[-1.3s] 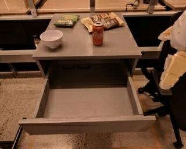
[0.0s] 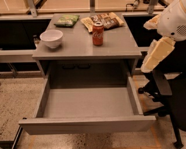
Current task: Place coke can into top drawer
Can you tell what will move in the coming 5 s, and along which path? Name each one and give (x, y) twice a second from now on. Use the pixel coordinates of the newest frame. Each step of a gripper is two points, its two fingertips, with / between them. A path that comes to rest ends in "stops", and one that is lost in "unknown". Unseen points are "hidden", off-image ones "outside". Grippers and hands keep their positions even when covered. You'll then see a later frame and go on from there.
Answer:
red coke can: (98, 34) (98, 34) (98, 34) (98, 34) (98, 34) (98, 34) (98, 34) (98, 33) (98, 31) (101, 37) (104, 42)
robot gripper with tan fingers: (144, 70)/(144, 26) (129, 64)/(138, 26) (116, 56)/(130, 26) (109, 50)/(123, 29) (107, 49)/(121, 30) (99, 48)/(113, 28) (94, 47)/(105, 28) (93, 42)/(99, 31) (94, 39)/(97, 31) (96, 45)/(101, 37) (99, 52)/(104, 42)

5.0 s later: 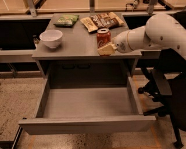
red coke can: (104, 42) (103, 48) (102, 53) (102, 62) (102, 71) (101, 78) (98, 82) (93, 87) (86, 91) (79, 94) (71, 96)
robot gripper with tan fingers: (99, 52)/(104, 42) (98, 57)/(103, 47) (96, 61)/(102, 52) (96, 70)/(102, 61) (96, 79)/(102, 70) (96, 86)/(100, 77) (93, 90)/(98, 81) (88, 95)/(92, 85) (82, 99)/(85, 89) (75, 103)/(78, 92) (69, 104)/(71, 93)

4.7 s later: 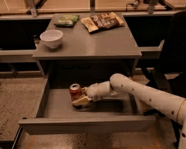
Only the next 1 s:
red coke can: (76, 95) (71, 96) (71, 96)
robot gripper with tan fingers: (73, 103)/(76, 93) (69, 104)/(71, 93) (69, 104)/(71, 94)

